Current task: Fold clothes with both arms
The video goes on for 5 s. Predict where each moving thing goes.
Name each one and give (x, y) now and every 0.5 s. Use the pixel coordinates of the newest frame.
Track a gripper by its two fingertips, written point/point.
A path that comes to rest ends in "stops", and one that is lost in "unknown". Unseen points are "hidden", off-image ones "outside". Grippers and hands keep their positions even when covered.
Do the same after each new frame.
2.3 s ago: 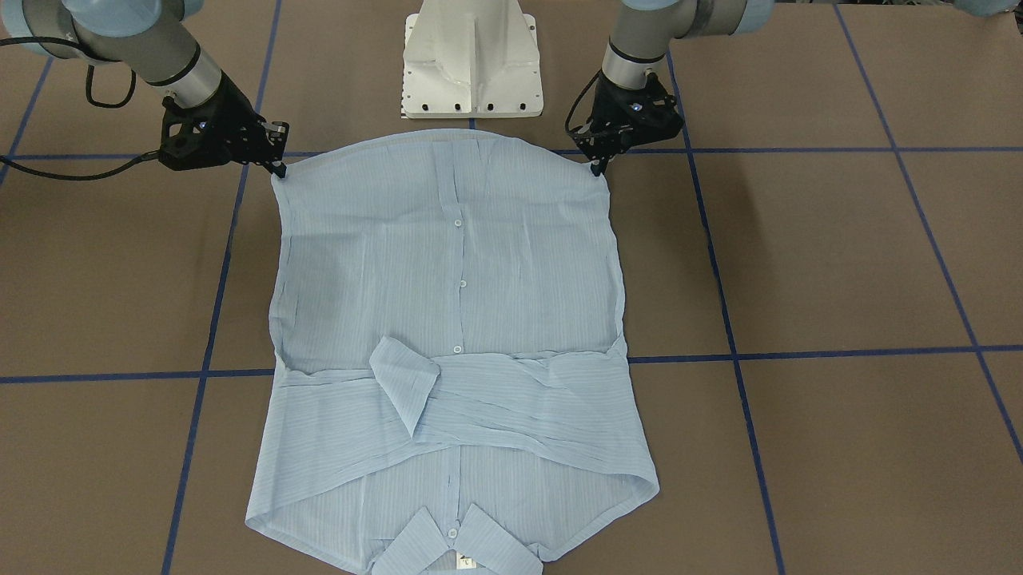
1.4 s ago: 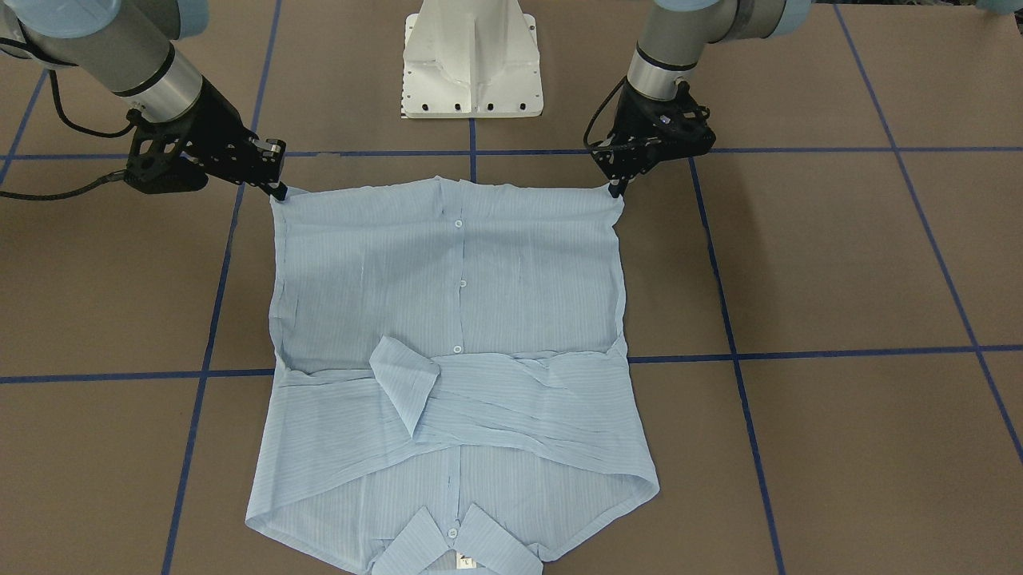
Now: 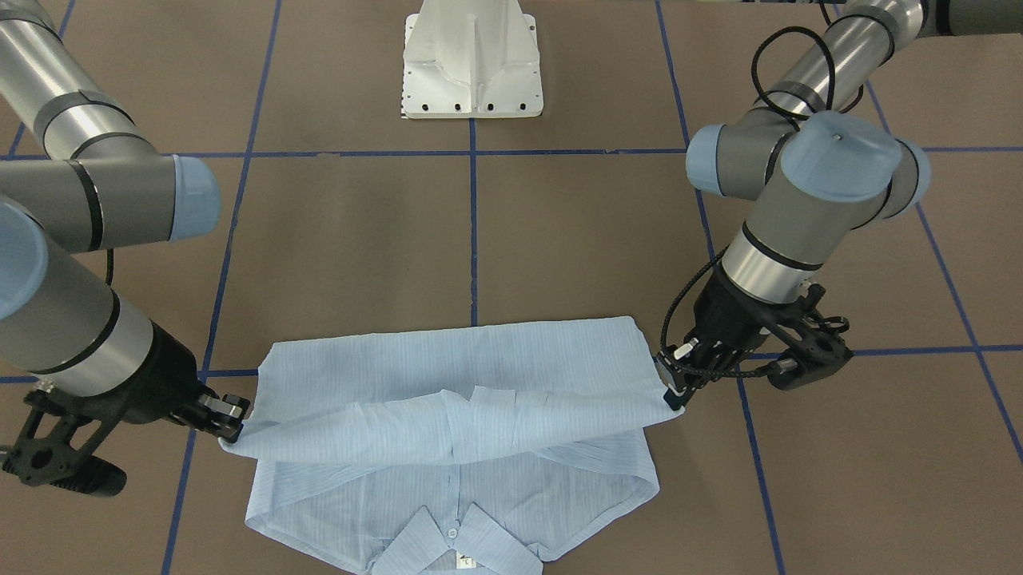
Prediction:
robot's left gripper: (674, 402)/(673, 402) (684, 454)/(683, 454) (676, 462)/(676, 462) (663, 468)/(663, 468) (662, 471)/(662, 471) (672, 465)/(650, 474) (688, 453)/(640, 471) (687, 451)/(641, 470) stops
robot's right gripper: (233, 431)/(233, 431) (244, 480)/(244, 480) (275, 467)/(275, 467) (245, 482)/(244, 481) (233, 488)/(233, 488) (257, 494)/(224, 489) (282, 448)/(215, 441) (293, 389)/(236, 386) (288, 380)/(256, 379) (277, 377)/(275, 377) (278, 358)/(277, 358)

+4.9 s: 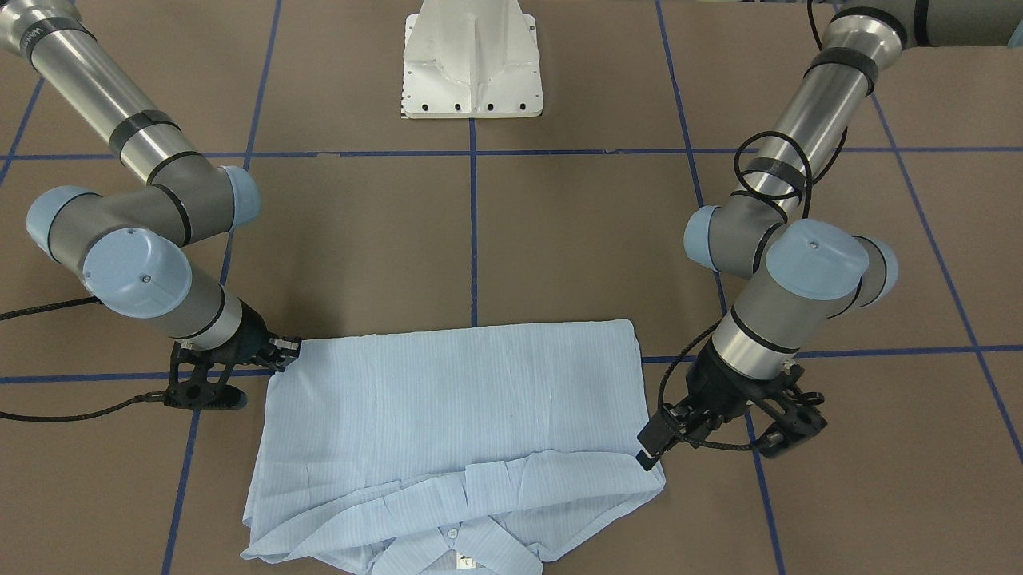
light blue button-up shirt: (451, 442) (428, 421) (407, 377) (385, 320) (364, 264) (356, 244) stops
robot's left gripper: (690, 445)/(645, 464) (693, 441)/(649, 459) (697, 433)/(653, 450) (700, 427)/(657, 443) (705, 420)/(662, 436) (656, 381)/(612, 391) (578, 302)/(537, 316) (556, 265)/(514, 284) (538, 276)/(498, 297) stops
robot's right gripper: (281, 366)/(280, 366) (263, 316)/(262, 316) (249, 237)/(249, 237) (275, 118)/(274, 118) (323, 43)/(314, 46) (343, 64)/(299, 76) (334, 134)/(282, 145) (336, 170)/(283, 178) stops

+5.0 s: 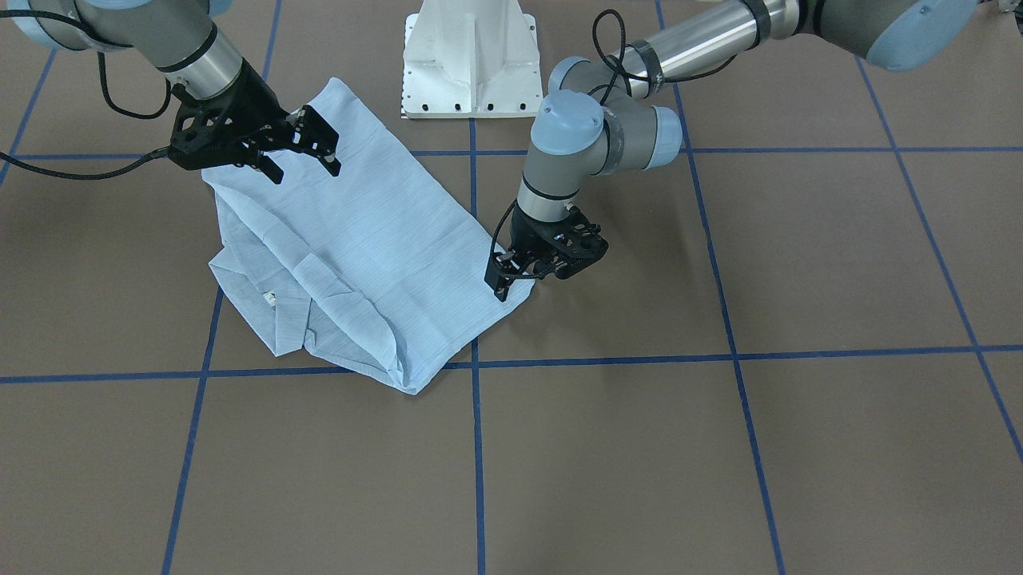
light blue button-up shirt: (356, 244) (356, 244) (356, 244) (388, 273) (425, 307) (463, 341) (471, 353) (475, 362) stops
robot's left gripper: (538, 279)/(500, 300) (529, 284)/(506, 297) (516, 287)/(515, 287) (553, 325)/(552, 326) (603, 408)/(602, 408) (584, 475)/(583, 475) (573, 496)/(571, 497) (603, 494)/(556, 507) (632, 435)/(578, 440) (661, 365)/(613, 364) (663, 338)/(618, 336)
robot's right gripper: (337, 173)/(284, 181) (337, 173)/(284, 180) (336, 173)/(283, 181) (336, 174)/(283, 181) (335, 176)/(281, 184) (332, 184)/(278, 191) (329, 189)/(275, 195) (331, 193)/(276, 199) (371, 228)/(315, 235) (414, 265)/(358, 274) (426, 270)/(372, 282)

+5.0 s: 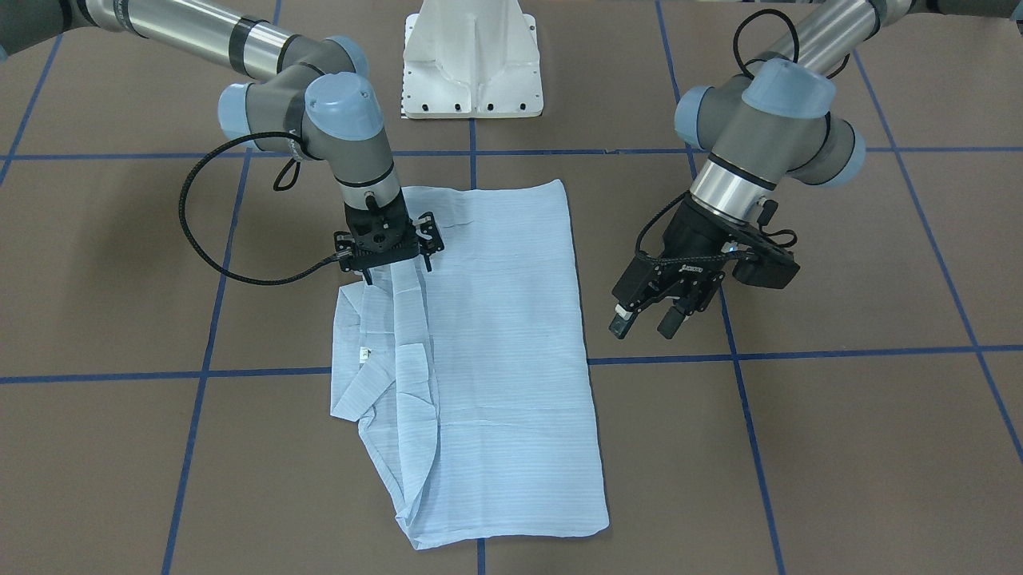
robot's left gripper: (663, 338)/(618, 336) (655, 334)/(611, 333) (635, 325)/(592, 325) (622, 318)/(578, 319) (597, 264)/(551, 270) (557, 204)/(514, 214) (558, 190)/(517, 205) (574, 188)/(535, 205) (568, 185)/(536, 199) (561, 188)/(539, 197) (564, 192)/(544, 200)
robot's right gripper: (426, 270)/(372, 282) (416, 272)/(363, 285) (368, 294)/(312, 308) (320, 314)/(259, 330) (336, 290)/(275, 307) (346, 268)/(284, 281) (365, 244)/(305, 255) (371, 238)/(311, 249) stops

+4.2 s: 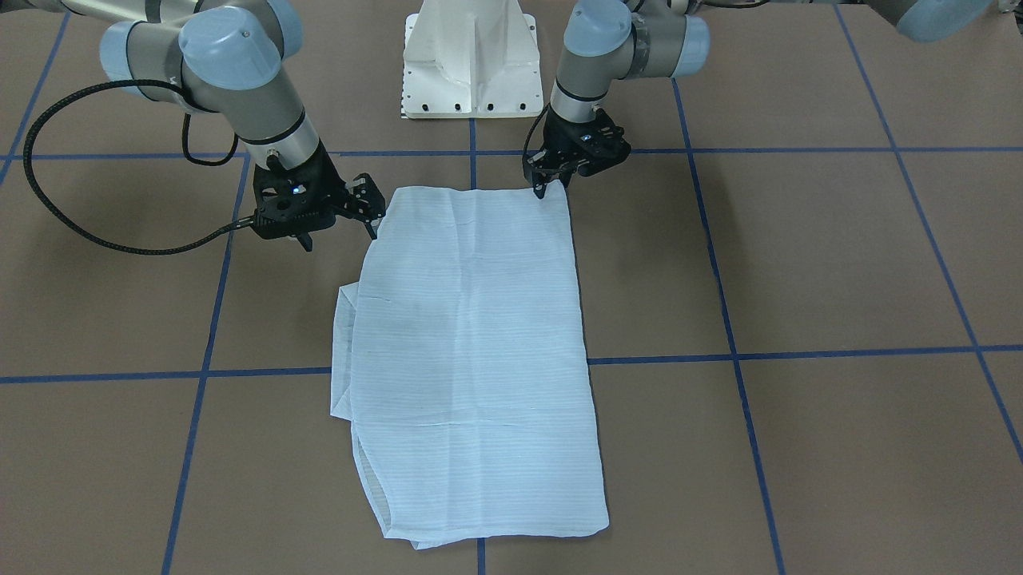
robot's right gripper: (372, 237)/(313, 248) (372, 237)/(313, 248) (371, 237)/(312, 248) (371, 237)/(312, 248) (373, 236)/(314, 246) (402, 221)/(348, 220) (425, 201)/(379, 183) (431, 197)/(389, 174) (429, 204)/(389, 181) stops

